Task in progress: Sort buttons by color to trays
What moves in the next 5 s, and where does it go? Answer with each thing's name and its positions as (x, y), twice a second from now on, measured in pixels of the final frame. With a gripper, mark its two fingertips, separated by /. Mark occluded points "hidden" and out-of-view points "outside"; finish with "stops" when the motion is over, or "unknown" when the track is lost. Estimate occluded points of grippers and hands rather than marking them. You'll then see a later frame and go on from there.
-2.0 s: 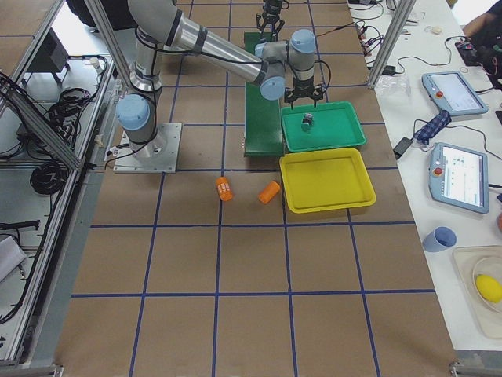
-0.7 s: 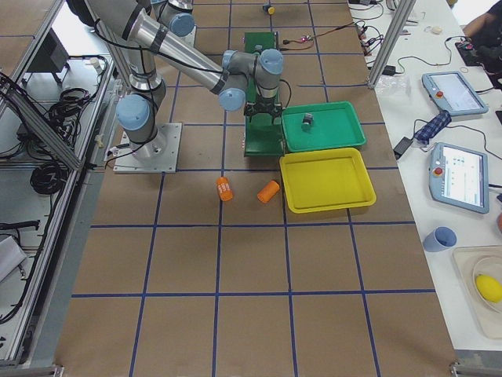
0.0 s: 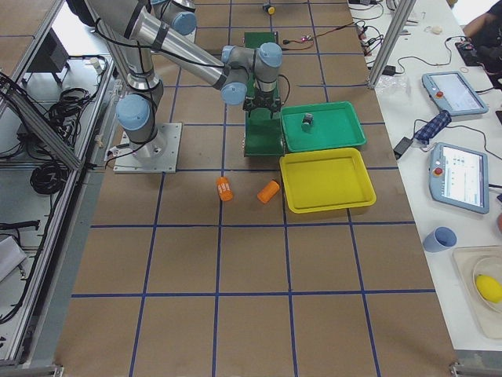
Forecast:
yellow push button: hidden hidden hidden hidden hidden hidden (258, 101) (258, 103) (259, 105) (273, 115) (290, 126)
yellow push button: (269, 9) (269, 9) (269, 9) (269, 9) (269, 10) (269, 10) (270, 10) (271, 8) (272, 6) (269, 18) (265, 34)
robot's left gripper: (267, 1)/(279, 3) (263, 6)/(277, 8) (263, 7)/(275, 9) (262, 7)/(275, 10) (261, 9)/(273, 11) (260, 11)/(273, 13) (265, 12)/(272, 14) (268, 10)/(275, 11) (266, 10)/(274, 11) (259, 25)/(267, 27) (261, 38)/(268, 40)
robot's right gripper: (250, 116)/(270, 117) (248, 111)/(268, 112) (247, 109)/(267, 110) (248, 110)/(268, 112) (250, 109)/(269, 112) (249, 108)/(268, 113) (248, 106)/(267, 112) (248, 106)/(267, 112) (250, 109)/(267, 113) (261, 112)/(270, 113) (285, 124)/(295, 125)

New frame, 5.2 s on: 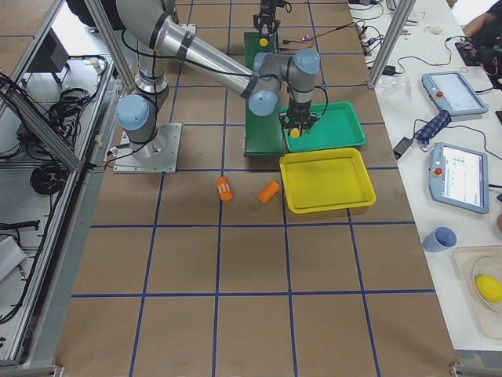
yellow push button: (296, 130) (298, 170) stops
yellow push button: (264, 40) (263, 46) (263, 49) (263, 51) (263, 53) hidden hidden hidden hidden hidden hidden
green push button: hidden (258, 87) hidden hidden hidden hidden hidden (262, 106) (276, 112) (299, 132) (307, 137)
robot's left gripper: (260, 41)/(267, 43) (258, 37)/(270, 40) (263, 16)/(278, 19) outside outside outside outside outside outside outside outside
robot's right gripper: (291, 138)/(301, 139) (291, 170)/(305, 169) (280, 161)/(303, 161) (258, 142)/(280, 143) (251, 123)/(272, 125) (250, 110)/(270, 112) (248, 108)/(268, 109) (252, 111)/(263, 112) (274, 109)/(282, 109) (299, 121)/(309, 121) (290, 119)/(312, 120)

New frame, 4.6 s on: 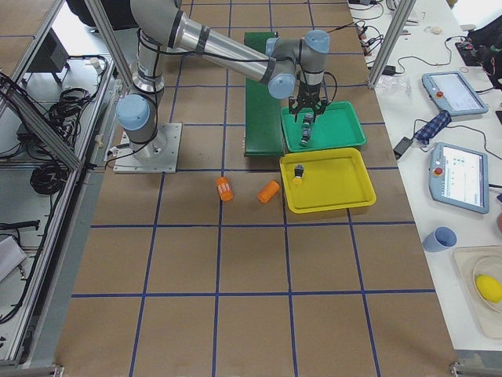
robot's right gripper: (297, 121)/(312, 122) (284, 118)/(306, 120) (254, 119)/(274, 120) (248, 120)/(268, 119) (249, 119)/(269, 118) (253, 116)/(273, 115) (253, 113)/(272, 112) (252, 106)/(272, 104) (252, 102)/(272, 99) (256, 101)/(275, 98) (256, 101)/(275, 99)

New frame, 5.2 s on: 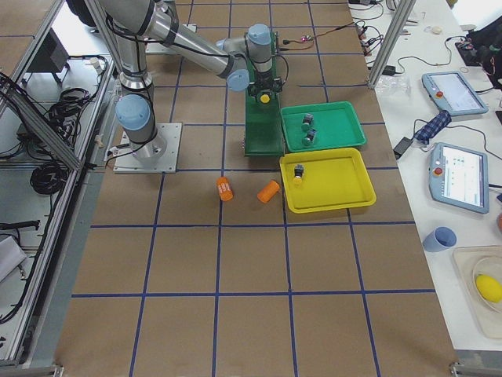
yellow push button: (265, 97) (283, 110) (301, 123) (314, 140) (317, 166) (318, 176) stops
robot's right gripper: (259, 102)/(273, 100) (269, 102)/(278, 100) (296, 111)/(305, 110) (311, 146)/(321, 144) (309, 160)/(324, 159) (296, 127)/(320, 128) (281, 71)/(303, 75) (264, 40)/(283, 49) (258, 31)/(271, 44) (256, 21)/(264, 36) (262, 20)/(269, 35)

